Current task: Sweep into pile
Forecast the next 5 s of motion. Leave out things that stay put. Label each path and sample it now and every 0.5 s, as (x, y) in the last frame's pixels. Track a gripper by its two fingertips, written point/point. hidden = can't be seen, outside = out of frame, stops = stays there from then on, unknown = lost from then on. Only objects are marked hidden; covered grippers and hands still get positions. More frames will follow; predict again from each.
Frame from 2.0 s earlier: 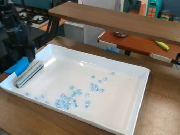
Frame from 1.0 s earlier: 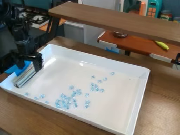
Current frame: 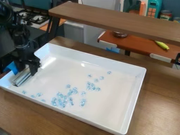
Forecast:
silver metal bar: (27, 73) (25, 76) (26, 80) (34, 83) (46, 88) (64, 97) (84, 107) (93, 110) (71, 85) (58, 70) (65, 70)
white tray: (77, 84) (77, 85) (77, 86) (78, 86) (80, 89) stops
small blue beads: (72, 93) (71, 94) (71, 94) (72, 95) (75, 98) (80, 101) (94, 109) (104, 114) stops
black robot gripper: (21, 71)/(33, 75) (18, 76)/(27, 80) (19, 80)/(27, 85) (26, 85)/(34, 89) (39, 90)/(48, 94) (58, 99)/(67, 102) (77, 108)/(87, 112) (85, 110)/(96, 113) (62, 88)/(73, 90) (50, 71)/(59, 74) (58, 70)/(66, 74)

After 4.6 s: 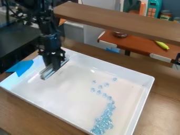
silver metal bar: (55, 67) (68, 71) (76, 77) (86, 80) (104, 89) (109, 96) (112, 102) (104, 95) (98, 84) (99, 79) (102, 81)
small blue beads: (104, 114) (104, 114) (104, 114) (105, 114) (106, 115) (107, 117) (109, 118) stops
black robot gripper: (48, 67)/(57, 71) (61, 71)/(69, 74) (69, 77)/(77, 81) (80, 79)/(87, 84) (97, 87)/(103, 92) (102, 95)/(108, 100) (105, 101)/(111, 108) (96, 94)/(102, 100) (91, 83)/(97, 89) (93, 78)/(98, 84) (96, 80)/(101, 86)

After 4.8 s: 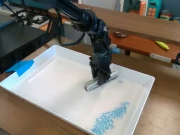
silver metal bar: (102, 80) (102, 82) (101, 86) (99, 92) (98, 99) (97, 106) (79, 93) (59, 78) (58, 73) (65, 74) (68, 75)
white tray: (81, 90) (81, 90) (79, 94) (77, 96) (75, 98) (73, 100) (67, 96) (58, 91) (58, 83) (66, 82) (70, 83)
small blue beads: (110, 118) (109, 119) (104, 125) (100, 129) (96, 132) (93, 134) (86, 129) (78, 121) (82, 110) (96, 108) (100, 110)
black robot gripper: (96, 79)/(101, 85) (97, 81)/(101, 87) (95, 85)/(99, 92) (93, 91)/(97, 97) (92, 98)/(96, 104) (90, 104)/(95, 111) (73, 92)/(78, 98) (53, 77)/(60, 82) (51, 73)/(59, 77) (59, 75)/(67, 78) (62, 76)/(71, 79)

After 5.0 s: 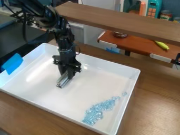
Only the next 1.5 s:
silver metal bar: (68, 75) (71, 76) (73, 77) (74, 78)
white tray: (70, 83) (73, 85) (76, 86) (79, 86)
small blue beads: (100, 110) (96, 115) (99, 116) (104, 116)
black robot gripper: (62, 76)/(71, 79) (65, 76)/(72, 80) (67, 77)/(75, 81) (69, 78)/(78, 83)

